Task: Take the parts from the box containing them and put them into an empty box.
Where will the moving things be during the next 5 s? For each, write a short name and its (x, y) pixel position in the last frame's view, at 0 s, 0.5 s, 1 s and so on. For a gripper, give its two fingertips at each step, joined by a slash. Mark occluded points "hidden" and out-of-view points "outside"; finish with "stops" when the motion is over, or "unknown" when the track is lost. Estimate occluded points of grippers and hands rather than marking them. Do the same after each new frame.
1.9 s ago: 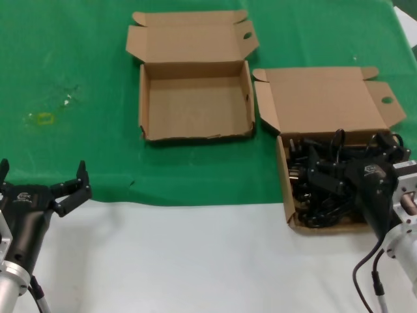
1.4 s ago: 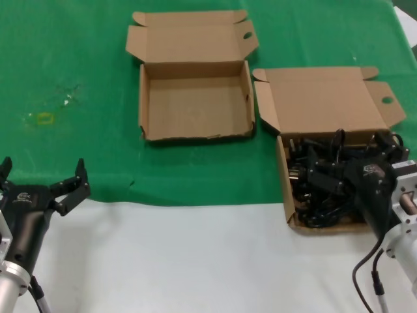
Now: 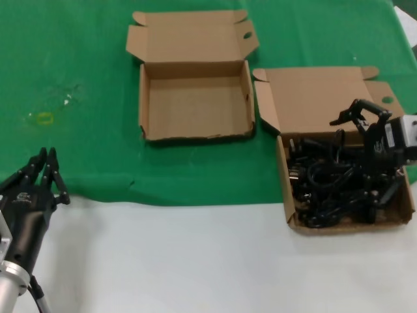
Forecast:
black bundled power cord: (346, 160) (346, 160) (346, 160) (346, 161) (346, 161) (344, 156) (335, 136) (307, 110) (270, 94) (226, 79) (208, 74)
robot's right gripper: (345, 190)/(334, 124) (368, 187)/(342, 128) (374, 195)/(348, 138) (369, 188)/(349, 143) (359, 180)/(347, 155) (356, 174)/(351, 163) (345, 150)/(342, 140) (317, 117)/(315, 106) (267, 98)/(265, 88) (228, 85)/(227, 75) (211, 81)/(211, 72)

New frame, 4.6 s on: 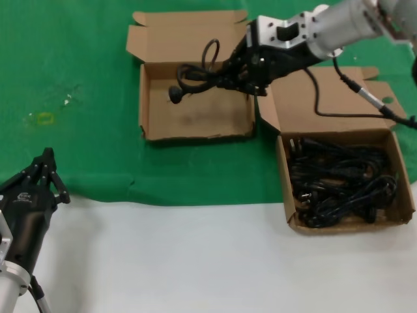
black bundled power cord: (218, 76) (206, 73) (197, 77) (194, 81) (197, 87) (201, 102) stops
robot's left gripper: (42, 155)/(47, 155) (42, 155)/(47, 155) (42, 155)/(47, 155) (42, 155)/(47, 155) (42, 155)/(47, 155) (42, 155)/(47, 155) (38, 155)/(51, 155) (27, 157)/(61, 156) (11, 162)/(73, 161) (4, 165)/(77, 163) (3, 166)/(79, 164)
robot's right gripper: (223, 84)/(222, 74) (210, 81)/(209, 72) (202, 86)/(202, 77) (196, 91)/(196, 81) (198, 90)/(198, 77) (200, 92)/(199, 67) (188, 120)/(191, 73) (162, 155)/(181, 101) (165, 163)/(200, 116) (202, 158)/(250, 124) (268, 153)/(325, 134)

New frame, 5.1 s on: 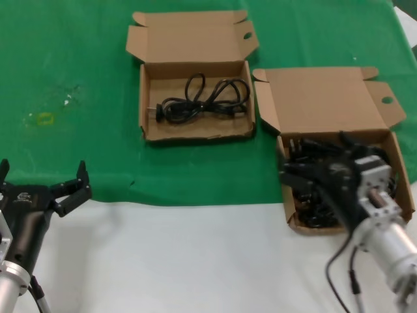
robot's right gripper: (278, 153)/(337, 135) (309, 152)/(373, 139) stops

